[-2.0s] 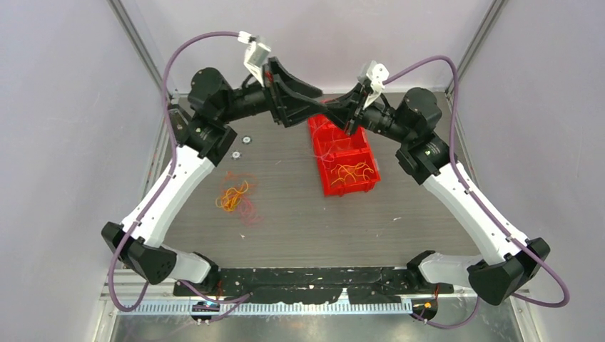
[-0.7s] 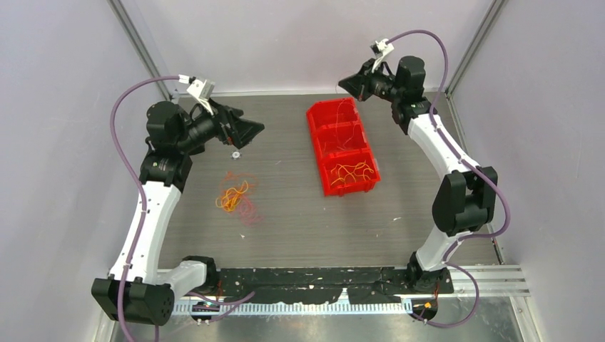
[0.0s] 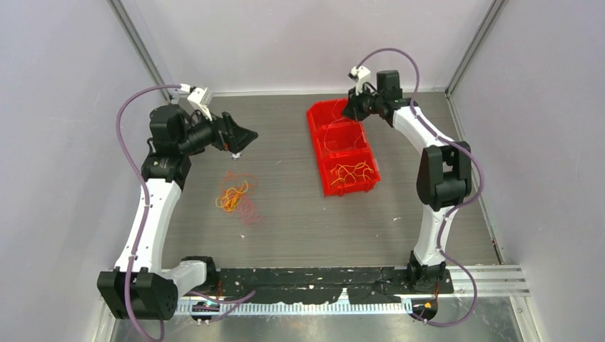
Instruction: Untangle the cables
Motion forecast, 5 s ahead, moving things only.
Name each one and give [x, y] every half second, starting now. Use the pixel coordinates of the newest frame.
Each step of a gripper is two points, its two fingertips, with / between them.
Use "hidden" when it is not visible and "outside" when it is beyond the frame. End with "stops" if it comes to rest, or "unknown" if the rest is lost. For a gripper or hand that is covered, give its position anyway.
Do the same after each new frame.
orange cable: [235, 192] [235, 192] [235, 192] [235, 192] [235, 192] [235, 192] [235, 192] [236, 192] [241, 192] [266, 183] [277, 193]
orange cable: [237, 186] [237, 186] [237, 186] [237, 186] [237, 186] [237, 186] [237, 186] [238, 186] [242, 189] [267, 183] [278, 194]
pink cable: [248, 211] [248, 211] [248, 211] [248, 211] [248, 211] [248, 211] [248, 211] [248, 211] [249, 210] [263, 200] [269, 211]
yellow cable: [232, 198] [232, 198] [232, 198] [232, 198] [232, 198] [232, 198] [232, 198] [232, 198] [236, 198] [263, 184] [275, 193]
robot's left gripper: [237, 124]/[257, 132] [238, 127]/[257, 135] [238, 128]/[257, 135] [235, 130]/[254, 136] [232, 130]/[250, 134] [230, 129]/[248, 134] [219, 137]/[240, 146] [215, 181]/[236, 189] [231, 203]/[240, 205] [257, 186]/[257, 187] [266, 191]/[266, 192]
robot's right gripper: [341, 114]/[342, 113] [344, 136]/[344, 135] [353, 145]/[353, 144] [350, 145]/[350, 145] [346, 149]/[350, 142] [343, 143]/[352, 125] [347, 128]/[362, 108] [350, 145]/[369, 126] [342, 147]/[360, 130] [320, 153]/[334, 143] [298, 158]/[307, 149]

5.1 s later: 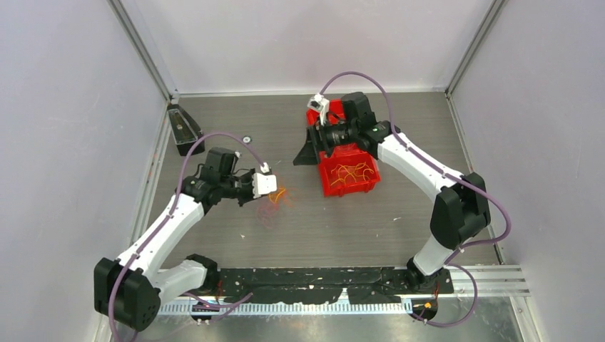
orange cable: [278, 196] [284, 196] [280, 181] [274, 164] [281, 132] [291, 96] [292, 95] [294, 98] [385, 62] [408, 41] [337, 65]
orange cable: [279, 197] [284, 198] [275, 193] [264, 188] [253, 187] stops
pink cable: [269, 214] [274, 208] [261, 213] [246, 215] [241, 215] [235, 208] [230, 212] [226, 212] stops
yellow cable: [276, 195] [282, 196] [267, 197] [249, 200] [247, 207] [236, 195] [229, 197] [224, 198] [221, 213] stops
robot's left gripper: [269, 192]/[269, 193] [274, 191]/[274, 192] [264, 188]/[264, 190] [237, 198]/[237, 199] [225, 210]/[226, 216] [217, 220]/[217, 221] [206, 223]/[206, 225] [200, 226]/[200, 227] [195, 226]/[195, 227] [185, 197]/[196, 223] [189, 186]/[205, 212]
robot's right gripper: [294, 163]/[302, 153] [280, 184]/[285, 174] [281, 163]/[282, 162] [293, 122]/[294, 122] [319, 60]/[320, 60] outside outside outside outside outside outside

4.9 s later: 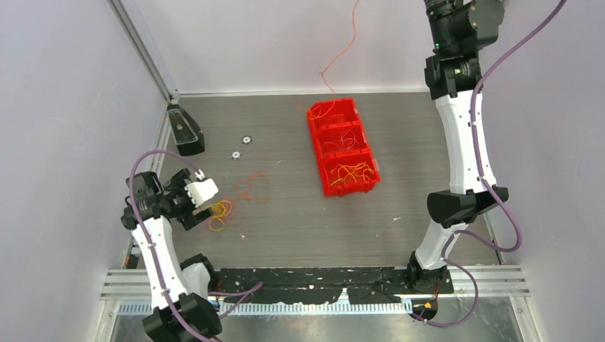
orange cable: [337, 66] [351, 58] [355, 53] [327, 54] [333, 85] [332, 103] [330, 114] [331, 119] [331, 119] [331, 119] hidden
robot's left gripper: [188, 186]/[204, 212] [191, 188]/[208, 213] [191, 190]/[209, 214] [192, 192]/[209, 216] [191, 193]/[209, 217] [191, 195]/[209, 218] [191, 196]/[209, 219] [190, 198]/[209, 220] [190, 199]/[209, 221] [198, 203]/[215, 219] [195, 208]/[215, 215]
robot's right gripper: outside outside outside outside [347, 30]/[348, 30] [340, 55]/[341, 54] [336, 97]/[337, 96] [346, 106]/[347, 105] [337, 110]/[349, 102] [314, 114]/[330, 99] [251, 188]/[258, 169]

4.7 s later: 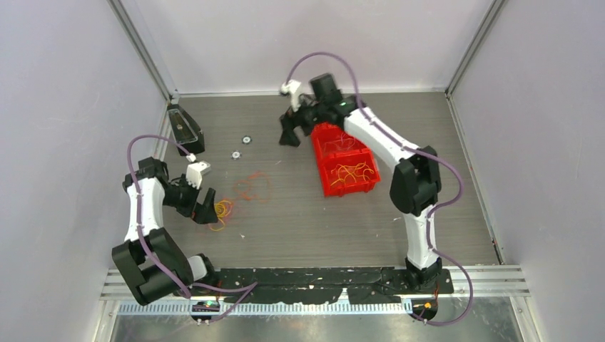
orange cable: [252, 187] [252, 187] [252, 187] [261, 179] [297, 112] [317, 66] [320, 79] [327, 108] [333, 118] stops
pink cable: [223, 214] [223, 214] [223, 213] [217, 211] [210, 211] [207, 212] [207, 212] [207, 212] [208, 211] [222, 203] [244, 196]
yellow cable: [219, 214] [219, 214] [219, 214] [218, 207] [207, 207] [202, 207] [203, 207] [203, 207] [204, 207] [219, 198] [244, 189]
robot's left gripper: [199, 208]/[218, 219] [194, 209]/[214, 215] [197, 210]/[218, 214] [209, 214]/[212, 215] [196, 215]/[196, 216] [198, 212]/[199, 212] [199, 213]/[200, 213] [199, 214]/[199, 214] [199, 214]/[200, 215] [208, 209]/[209, 209] [244, 186]/[244, 186]
robot's right gripper: [280, 144]/[291, 126] [247, 202]/[255, 183] [252, 196]/[255, 190] [275, 183]/[275, 182] [307, 110]/[308, 109] [328, 50]/[328, 50] [324, 71]/[325, 71] [339, 102]/[340, 101] [341, 119]/[343, 117] [333, 119]/[346, 105] [322, 119]/[338, 107]

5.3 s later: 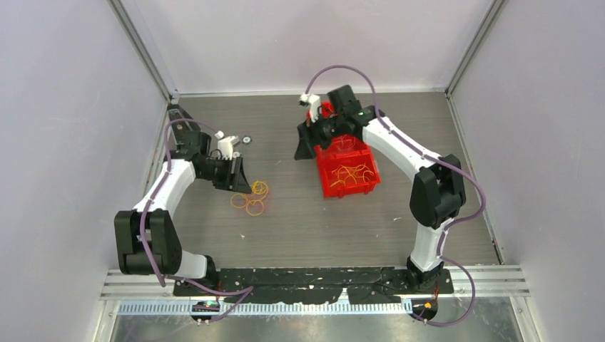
pink cable: [251, 201] [252, 201] [252, 201] [252, 201] [252, 201] [252, 201] [252, 201] [252, 201] [253, 201] [257, 194] [281, 160]
robot's left gripper: [241, 189]/[251, 190] [228, 191]/[239, 190] [237, 197]/[246, 195] [235, 197]/[244, 195] [235, 199]/[245, 196] [234, 198]/[244, 195] [233, 198]/[243, 195] [232, 198]/[242, 195] [236, 198]/[250, 197] [246, 199]/[252, 199] [236, 199]/[237, 199]
robot's right gripper: [296, 157]/[307, 145] [273, 192]/[281, 178] [266, 214]/[272, 200] [267, 203]/[274, 192] [267, 193]/[281, 188] [268, 193]/[279, 191] [264, 198]/[275, 196] [264, 203]/[268, 203] [270, 202]/[270, 202] [278, 182]/[278, 182] [302, 130]/[302, 130]

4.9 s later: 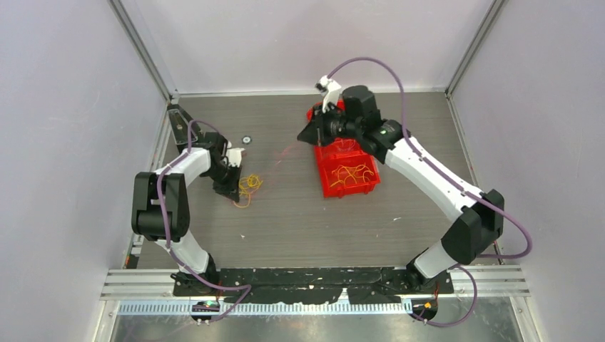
pink cable: [272, 170] [348, 77] [341, 64] [338, 93] [338, 113] [340, 132] [337, 144] stops
yellow cable: [247, 188] [238, 189] [238, 189] [239, 188] [240, 188] [240, 188] [243, 190] [243, 190] [250, 192] [263, 218] [262, 219]
robot's left gripper: [237, 199]/[238, 199] [226, 200]/[226, 200] [228, 200]/[228, 200] [231, 198]/[231, 198] [232, 198]/[232, 198] [232, 198]/[232, 198] [229, 198]/[239, 199] [223, 192]/[238, 196] [246, 198]/[246, 198] [245, 205]/[250, 215] [228, 207]/[237, 218]
robot's right gripper: [299, 137]/[300, 137] [338, 57]/[339, 57] [349, 39]/[350, 39] [338, 88]/[338, 88] [342, 90]/[342, 90] [351, 107]/[351, 107] [343, 142]/[344, 142] [333, 141]/[352, 129] [328, 138]/[345, 126] [281, 182]/[293, 168] [269, 213]/[279, 198]

